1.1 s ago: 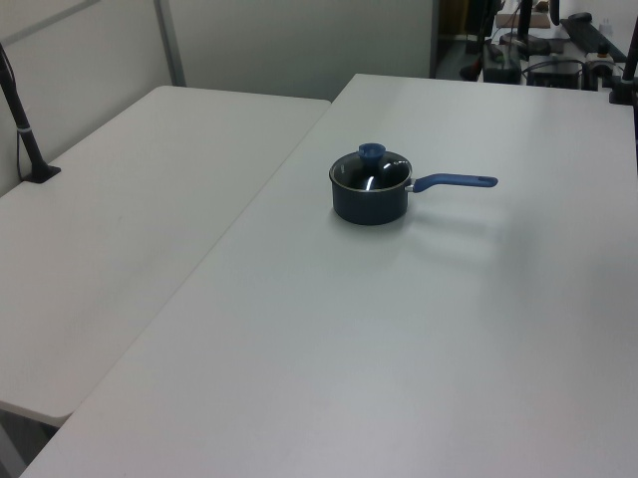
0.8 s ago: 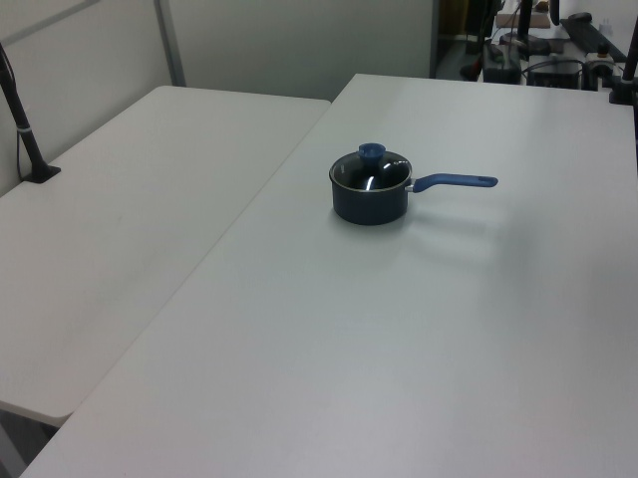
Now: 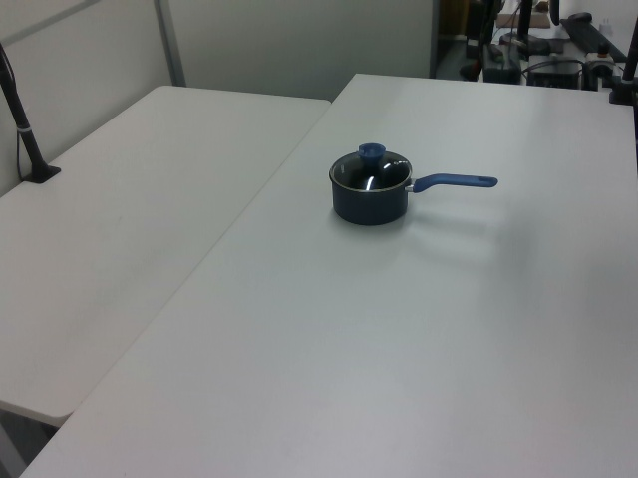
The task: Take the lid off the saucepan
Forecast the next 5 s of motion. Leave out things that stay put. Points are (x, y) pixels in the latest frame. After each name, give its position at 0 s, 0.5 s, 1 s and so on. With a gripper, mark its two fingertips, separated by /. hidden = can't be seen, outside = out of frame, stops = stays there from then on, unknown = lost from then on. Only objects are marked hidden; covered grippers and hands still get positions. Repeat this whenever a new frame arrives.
glass lid with blue knob: (371, 168) (371, 168) (371, 168) (371, 168) (371, 168) (371, 168) (375, 159) (421, 137) (481, 147) (494, 182) (491, 186)
gripper: (485, 42)/(472, 59) (476, 49)/(463, 66) (419, 82)/(400, 99) (386, 132)/(363, 149) (385, 142)/(363, 161) (385, 146)/(365, 165) (380, 150)/(365, 163) (422, 111)/(410, 125) (498, 121)/(495, 137) (498, 167)/(497, 184) (509, 143)/(506, 166)

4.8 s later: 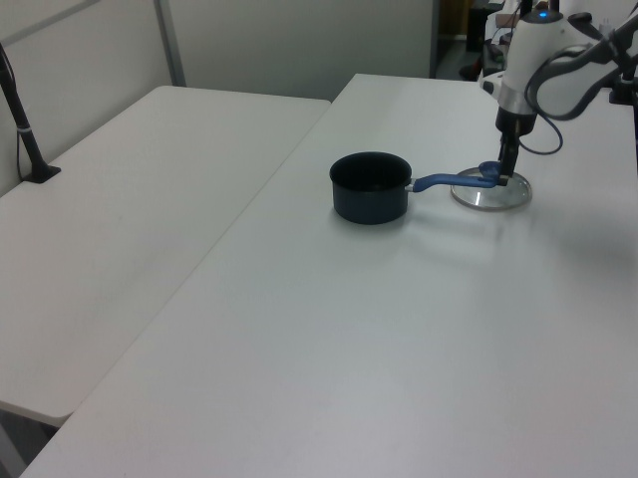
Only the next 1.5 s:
gripper: (503, 163)/(501, 185) (507, 82)/(497, 103) (484, 67)/(460, 83) (475, 75)/(459, 95)

